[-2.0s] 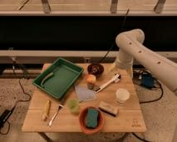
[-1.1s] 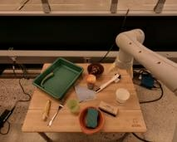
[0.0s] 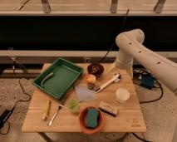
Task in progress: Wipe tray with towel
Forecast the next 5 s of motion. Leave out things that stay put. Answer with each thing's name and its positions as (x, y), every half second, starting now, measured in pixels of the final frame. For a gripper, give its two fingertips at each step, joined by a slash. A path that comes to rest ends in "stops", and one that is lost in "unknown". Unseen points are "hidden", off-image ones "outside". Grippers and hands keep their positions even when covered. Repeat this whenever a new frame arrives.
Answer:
grey towel: (85, 94) (85, 94) (85, 94) (85, 94) (85, 94) (85, 94) (85, 94) (85, 94) (85, 94) (85, 92) (80, 86)
robot's right gripper: (129, 79)/(109, 76) (129, 79)/(109, 76) (122, 82)/(102, 80) (102, 88)/(83, 88) (96, 92)/(79, 95) (95, 94)/(78, 96) (95, 93)/(78, 95) (94, 94)/(77, 96) (91, 96)/(80, 97) (88, 95)/(83, 96) (85, 90)/(79, 90)

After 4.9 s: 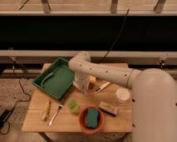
grey towel: (82, 87) (71, 81) (67, 81) (62, 80) (62, 79) (60, 78) (57, 78) (57, 81) (60, 81) (64, 77) (62, 74)
robot's right gripper: (86, 91)/(80, 92) (76, 85)/(71, 86) (70, 83)/(65, 84) (67, 83)/(61, 84) (67, 83)/(61, 84) (64, 80)/(59, 81) (62, 81)/(57, 82) (60, 85)/(55, 86) (65, 84)/(61, 85) (70, 80)/(65, 81) (67, 77)/(62, 77)

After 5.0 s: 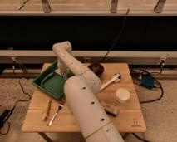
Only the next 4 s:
grey towel: (62, 74) (56, 75) (53, 80) (59, 81) (62, 78) (64, 74) (60, 74) (54, 78) (51, 84)
robot's right gripper: (67, 77)/(62, 77) (60, 78)/(56, 79) (57, 82)/(53, 83) (63, 85)/(58, 86) (69, 82)/(65, 83) (70, 77)/(66, 78) (64, 77)/(60, 78) (57, 80)/(53, 82) (56, 87)/(52, 89)

